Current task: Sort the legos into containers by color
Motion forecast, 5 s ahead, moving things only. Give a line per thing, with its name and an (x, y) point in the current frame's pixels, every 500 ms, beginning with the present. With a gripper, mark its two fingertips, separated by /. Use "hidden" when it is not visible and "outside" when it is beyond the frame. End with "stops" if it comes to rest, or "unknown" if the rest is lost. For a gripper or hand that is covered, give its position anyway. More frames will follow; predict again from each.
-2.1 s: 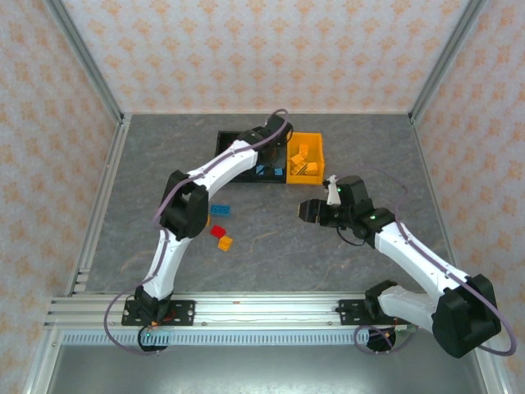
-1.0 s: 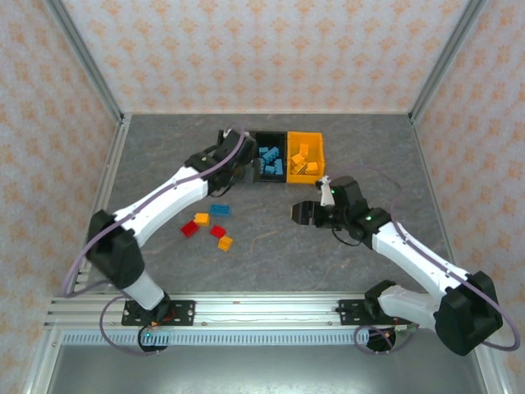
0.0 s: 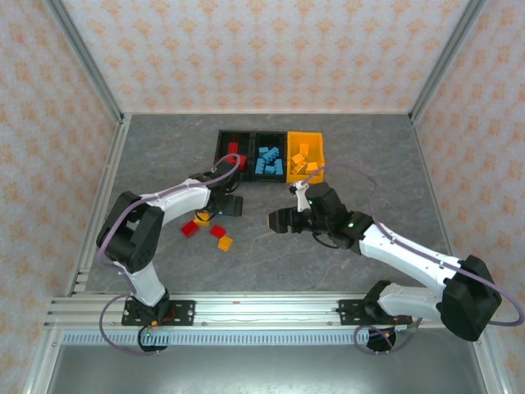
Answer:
long blue lego brick: (220, 210) hidden hidden hidden hidden hidden hidden hidden hidden (267, 145) (267, 145)
robot's left gripper: (208, 206)/(234, 209) (216, 207)/(232, 209) (231, 186)/(247, 187) (260, 155)/(276, 156) (268, 144)/(284, 144) (264, 143)/(280, 143) (262, 143)/(283, 142) (246, 149)/(270, 149) (196, 195)/(219, 193) (189, 211)/(213, 210) (194, 214)/(209, 214)
robot's right gripper: (270, 218)/(287, 214) (272, 221)/(290, 217) (289, 203)/(306, 203) (298, 198)/(316, 201) (301, 199)/(318, 203) (302, 199)/(320, 203) (303, 199)/(320, 203) (297, 199)/(315, 202) (272, 208)/(288, 205) (266, 213)/(282, 208) (267, 212)/(282, 208)

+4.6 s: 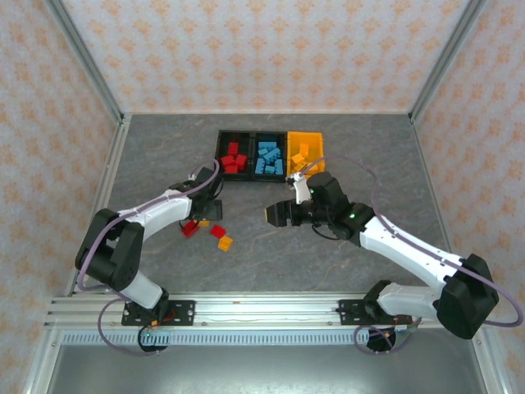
orange lego brick: (202, 219) (203, 219) (207, 216) hidden hidden hidden hidden (309, 155) stops
robot's left gripper: (189, 212)/(213, 212) (197, 214)/(208, 214) (204, 205)/(213, 204) (243, 177)/(253, 177) (293, 156)/(302, 156) (304, 146)/(313, 146) (301, 144)/(315, 144) (296, 142)/(314, 143) (238, 170)/(259, 169) (186, 219)/(204, 211) (173, 229)/(190, 216)
robot's right gripper: (266, 213)/(282, 208) (267, 212)/(282, 208) (270, 209)/(286, 205) (301, 192)/(318, 196) (327, 192)/(344, 201) (329, 195)/(346, 204) (330, 195)/(347, 204) (328, 196)/(345, 204) (298, 199)/(316, 201) (242, 233)/(258, 224) (224, 249)/(240, 235)

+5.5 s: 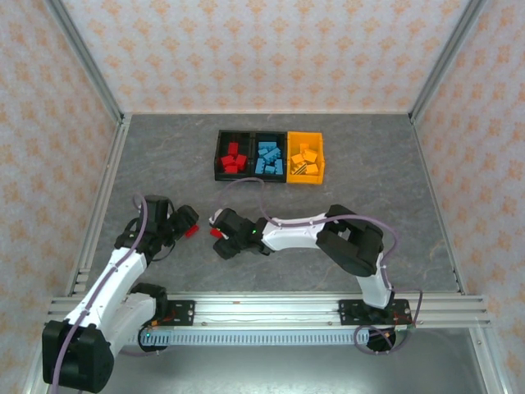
robot's left gripper: (178, 229)/(193, 216) (181, 228)/(195, 214) (204, 229)/(219, 218) (240, 215)/(255, 207) (238, 216)/(253, 208) (229, 216)/(244, 207) (212, 224)/(232, 216) (212, 213)/(236, 217) (209, 222)/(230, 228) (211, 228)/(227, 232) (216, 228)/(225, 230)
robot's right gripper: (220, 247)/(232, 235) (226, 244)/(232, 237) (254, 212)/(261, 209) (296, 161)/(303, 162) (298, 143)/(305, 145) (294, 138)/(308, 143) (289, 161)/(304, 163) (280, 225)/(293, 224) stops

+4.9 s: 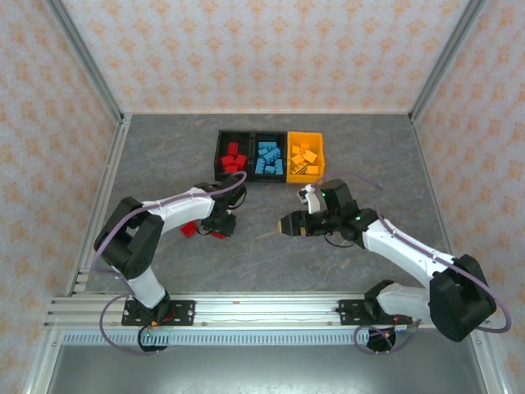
red lego brick: (218, 232) (241, 213) (247, 211) (251, 210) hidden hidden hidden hidden hidden hidden (242, 153)
robot's left gripper: (216, 228)/(225, 231) (226, 193)/(234, 194) (230, 166)/(246, 166) (224, 215)/(247, 213) (243, 212)/(264, 206) (244, 211)/(254, 209) (242, 202)/(251, 200) (230, 151)/(239, 149) (229, 145)/(238, 143) (223, 148)/(239, 146) (195, 179)/(216, 173)
robot's right gripper: (279, 227)/(290, 227) (278, 222)/(290, 222) (278, 214)/(291, 214) (284, 211)/(298, 212) (289, 212)/(303, 213) (290, 211)/(304, 212) (290, 214)/(303, 215) (289, 213)/(303, 214) (289, 213)/(303, 215) (289, 212)/(302, 215) (271, 209)/(286, 206)

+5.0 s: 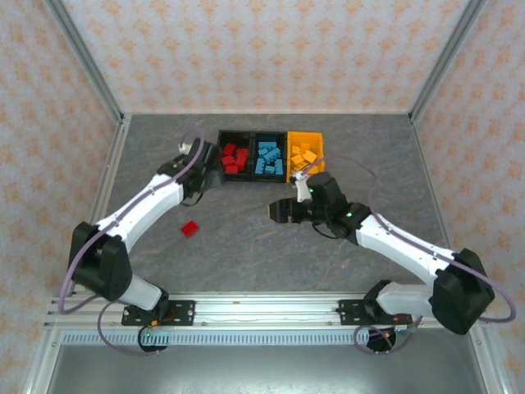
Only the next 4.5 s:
red lego brick: (189, 228) hidden hidden hidden hidden hidden hidden (239, 146) stops
robot's left gripper: (195, 180)/(215, 175) (176, 231)/(199, 218) (180, 236)/(196, 225) (183, 228)/(194, 221) (201, 184)/(213, 178) (228, 150)/(240, 145) (229, 148)/(244, 143) (220, 147)/(245, 140) (180, 163)/(210, 157) (137, 191)/(165, 180)
robot's right gripper: (270, 209)/(286, 206) (238, 222)/(257, 209) (239, 221)/(257, 210) (239, 223)/(257, 212) (258, 206)/(277, 200) (278, 188)/(299, 188) (282, 189)/(303, 190) (286, 183)/(312, 185) (333, 151)/(361, 163) (374, 182)/(399, 199)

